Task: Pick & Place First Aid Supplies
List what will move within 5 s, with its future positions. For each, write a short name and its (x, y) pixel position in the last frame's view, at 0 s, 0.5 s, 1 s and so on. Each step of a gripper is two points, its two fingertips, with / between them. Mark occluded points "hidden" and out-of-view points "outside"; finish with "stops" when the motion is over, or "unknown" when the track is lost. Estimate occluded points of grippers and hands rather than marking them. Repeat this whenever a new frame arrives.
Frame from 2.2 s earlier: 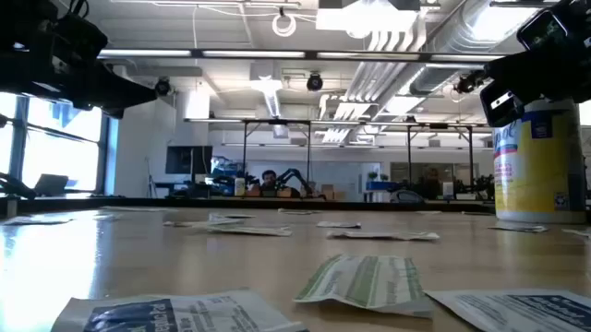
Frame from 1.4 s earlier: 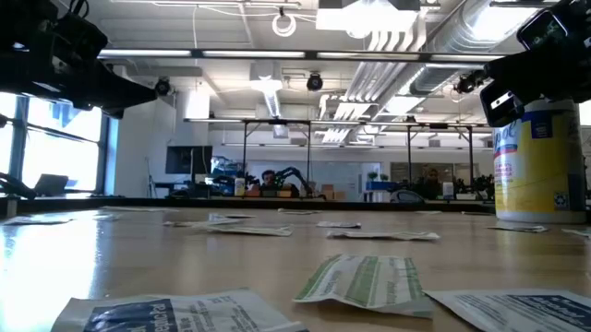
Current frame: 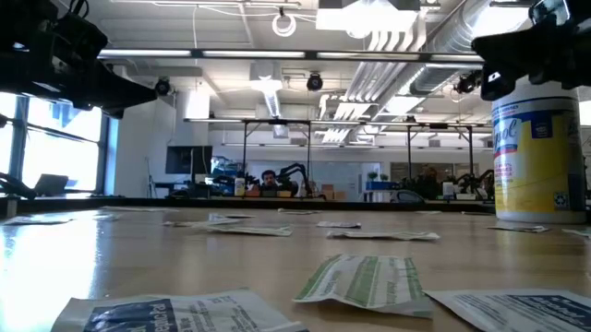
small white packet: (339, 225) (339, 225) (339, 225) (339, 225) (339, 225) (339, 225) (339, 225) (342, 209) (344, 194) (353, 165) hidden
robot's right gripper: (473, 43)/(473, 43) outside outside (323, 30)/(319, 41) (349, 176)/(347, 176) (350, 221)/(348, 219) (351, 234)/(351, 231) (353, 233)/(353, 233) (343, 196)/(343, 196) (414, 100)/(414, 100) outside

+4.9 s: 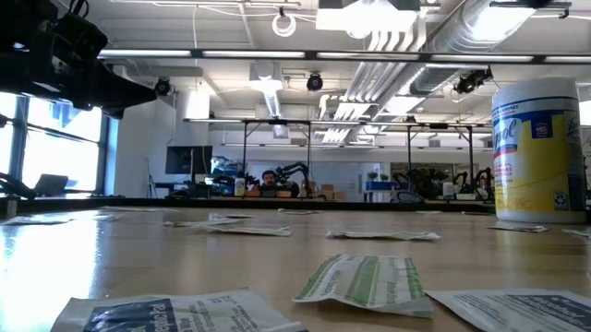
blue and white wipe packet: (519, 229) (519, 229) (519, 229) (519, 229) (519, 229) (519, 229) (517, 229) (534, 195) (555, 153) (567, 127) hidden
robot's right gripper: outside outside outside outside (514, 149)/(515, 151) (525, 219)/(523, 218) (527, 235)/(524, 231) (532, 244)/(531, 243) (530, 193)/(530, 193) outside outside

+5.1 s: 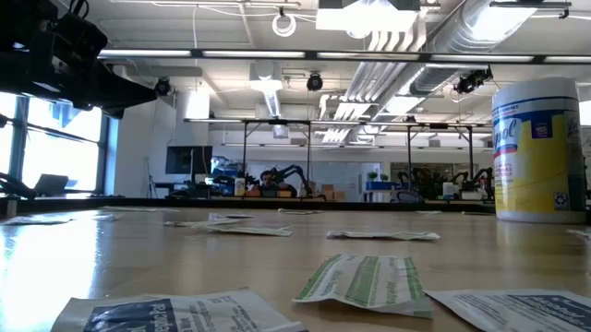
blue and white wipe packet: (526, 311) (526, 311) (526, 311) (526, 311) (526, 311) (528, 311) (529, 311) (519, 298) (502, 278) (502, 278) (494, 275)
robot's right gripper: outside outside outside (518, 166)/(514, 170) (440, 168)/(422, 182) (566, 278)/(521, 272) outside/(505, 327) (529, 315)/(528, 314) (465, 183)/(461, 184) (470, 218)/(450, 214) (489, 279)/(470, 270)

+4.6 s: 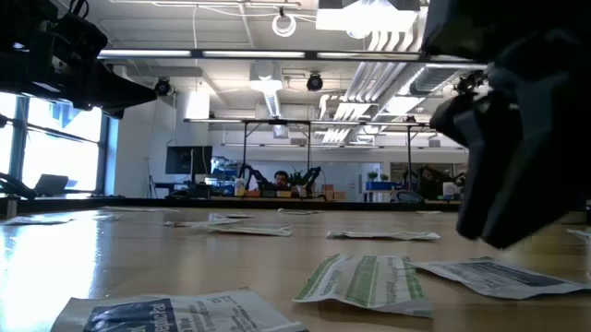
blue and white wipe packet: (502, 278) (492, 275) (467, 272) hidden hidden hidden hidden hidden hidden hidden hidden
blue and white wipe packet: (174, 315) (174, 315) (174, 315) (174, 315) (174, 315) (174, 315) (174, 315) (174, 315) (174, 315) (174, 315) (289, 296)
green and white wrapped bandage: (366, 283) (366, 283) (366, 283) (366, 283) (366, 283) (366, 283) (366, 283) (366, 283) (366, 283) (366, 283) (388, 268)
robot's right gripper: (484, 248)/(463, 240) (488, 280)/(470, 270) (457, 302)/(443, 291) (439, 282)/(438, 281) (529, 149)/(529, 150) outside outside outside (573, 47)/(563, 55) outside (97, 298)/(101, 287)

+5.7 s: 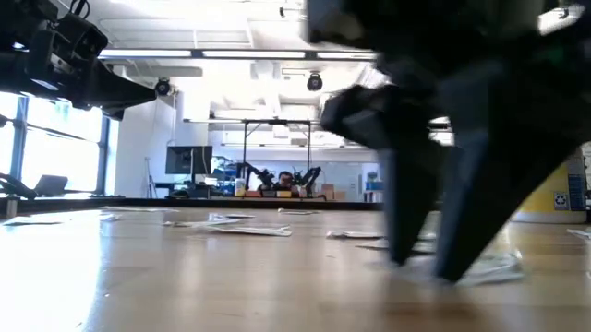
blue and white wipe packet: (451, 269) (462, 262) (473, 255) (479, 251) hidden hidden hidden hidden hidden hidden hidden
green and white wrapped bandage: (420, 247) (431, 245) (441, 243) (451, 242) (459, 243) (467, 244) stops
robot's left gripper: (154, 98)/(153, 98) (154, 98)/(154, 98) (154, 98)/(154, 98) (154, 98)/(154, 98) (154, 98)/(154, 98) (154, 98)/(154, 98) (154, 98)/(153, 97) (154, 98)/(153, 98) (158, 89)/(157, 88) (153, 41)/(152, 40) (149, 5)/(148, 4)
robot's right gripper: (441, 282)/(403, 266) (542, 235)/(502, 223) (563, 271)/(519, 256) (538, 282)/(509, 273) (548, 297)/(546, 297) outside outside outside outside outside outside

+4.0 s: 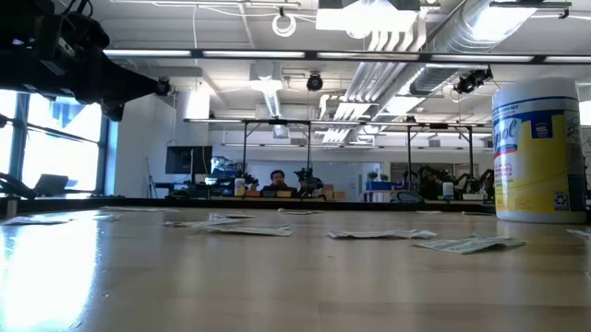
green and white wrapped bandage: (469, 244) (469, 244) (469, 244) (409, 244) (348, 244) (311, 245) (307, 245) stops
green and white wrapped bandage: (382, 234) (382, 234) (382, 234) (359, 234) (335, 234) (319, 233) (315, 233) stops
green and white wrapped bandage: (585, 233) (585, 233) (585, 233) (512, 237) (440, 240) (399, 243) (404, 244) (407, 245) (407, 245) (402, 229) (390, 187)
green and white wrapped bandage: (248, 231) (248, 231) (248, 231) (240, 230) (233, 230) (228, 230) (225, 230) stops
robot's left gripper: (158, 89)/(157, 88) (153, 41)/(152, 40) (149, 5)/(148, 4) outside outside outside (354, 87)/(353, 86) (429, 162)/(431, 159) (439, 181)/(454, 178) (428, 253)/(443, 264) (423, 261)/(425, 262)
robot's right gripper: outside outside outside (568, 251)/(560, 249) (455, 271)/(450, 268) (402, 231)/(395, 229) (536, 90)/(521, 97) (548, 94)/(536, 101) (523, 101)/(513, 106) (516, 96)/(506, 102) (513, 93)/(504, 99)

